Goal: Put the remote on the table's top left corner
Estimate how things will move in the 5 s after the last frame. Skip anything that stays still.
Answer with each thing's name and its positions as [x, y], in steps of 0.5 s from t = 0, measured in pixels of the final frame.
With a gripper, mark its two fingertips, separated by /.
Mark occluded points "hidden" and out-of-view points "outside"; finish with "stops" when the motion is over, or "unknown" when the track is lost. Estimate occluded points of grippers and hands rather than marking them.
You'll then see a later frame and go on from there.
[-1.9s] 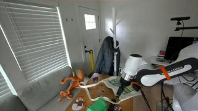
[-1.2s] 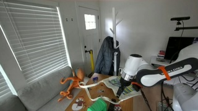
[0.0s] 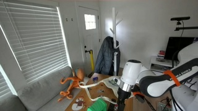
gripper: [118, 104]/outside [114, 104]/outside [112, 105]/outside [116, 99]/[117, 108] [114, 95]/[114, 103] [121, 96]/[127, 105] [122, 94]/[129, 103] [115, 92]/[122, 100] [114, 95]/[122, 101] [112, 97]/[121, 103] [111, 98]/[120, 104]

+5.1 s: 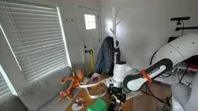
black remote control: [112, 105] [112, 105] [112, 105] [111, 106] [114, 109] [117, 100] [121, 90] [114, 78] [115, 74] [117, 72] [118, 69]
gripper: [111, 98]/[120, 104] [109, 100]/[117, 105] [109, 102]/[116, 106] [109, 104]/[114, 106] [113, 109]/[118, 110] [117, 95]/[122, 98] [122, 87]/[126, 90] [116, 76]/[118, 79] [121, 70]/[122, 72] [128, 71]/[128, 73] [122, 69]/[122, 71]

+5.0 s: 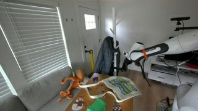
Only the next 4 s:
black remote control: [118, 69] [113, 67] [108, 66] [103, 68] [98, 70] [98, 71] [97, 74] stops
gripper: [122, 69]/[122, 71] [112, 65]/[112, 68] [112, 65]/[112, 67] [107, 66]/[107, 68] [102, 69]/[102, 71] [102, 70]/[102, 72] [101, 72]/[101, 75] stops

